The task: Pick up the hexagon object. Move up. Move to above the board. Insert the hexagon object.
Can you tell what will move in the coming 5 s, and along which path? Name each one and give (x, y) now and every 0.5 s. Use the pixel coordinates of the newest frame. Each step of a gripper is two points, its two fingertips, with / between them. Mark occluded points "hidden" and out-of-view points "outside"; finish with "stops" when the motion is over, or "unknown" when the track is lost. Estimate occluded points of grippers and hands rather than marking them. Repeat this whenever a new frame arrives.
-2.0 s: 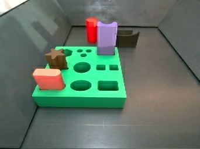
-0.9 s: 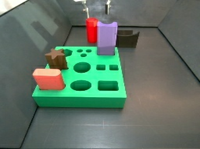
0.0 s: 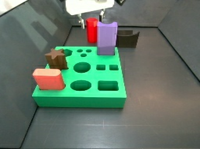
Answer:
red hexagonal peg: (92, 30) (93, 29) (93, 26) (93, 19) (93, 13) (92, 9) hidden hidden hidden hidden hidden
gripper: (101, 24)/(85, 28) (97, 24)/(90, 26) (98, 25)/(91, 26) (98, 21)/(91, 23) (98, 10)/(90, 12) outside outside outside outside outside outside

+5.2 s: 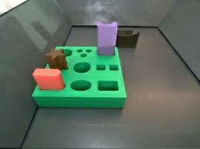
red hexagonal peg: hidden hidden (84, 2) (76, 5) (67, 10) (62, 17) (60, 25) (60, 32) (62, 36) (63, 38) (62, 39)
gripper: outside outside outside outside outside (70, 4)/(56, 3) (68, 20)/(56, 19) (68, 27)/(56, 26) (69, 30)/(57, 30) (70, 33)/(58, 33) (69, 33)/(57, 33)

